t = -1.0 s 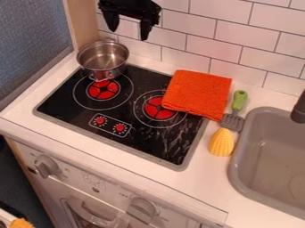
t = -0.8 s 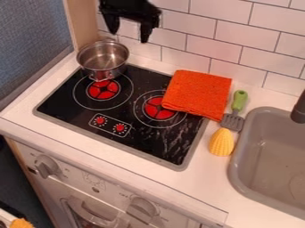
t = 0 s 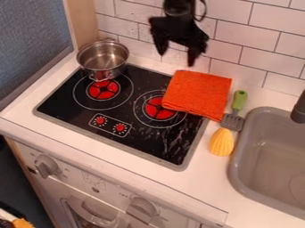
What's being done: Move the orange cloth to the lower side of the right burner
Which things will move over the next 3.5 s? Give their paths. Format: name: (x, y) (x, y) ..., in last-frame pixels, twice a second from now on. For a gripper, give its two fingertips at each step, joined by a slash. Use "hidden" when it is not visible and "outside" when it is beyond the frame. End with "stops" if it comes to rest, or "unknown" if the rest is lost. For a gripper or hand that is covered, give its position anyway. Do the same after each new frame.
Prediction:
orange cloth: (198, 94) (198, 94) (198, 94) (190, 99) (166, 115) (147, 129) (145, 131) (145, 131)
black robot gripper: (161, 55)/(191, 66) (185, 71)/(213, 84) (187, 89)/(213, 102) (179, 95)/(205, 109) (153, 112)/(181, 125) (133, 127)/(163, 139) (132, 125)/(162, 138) (137, 107)/(169, 119)

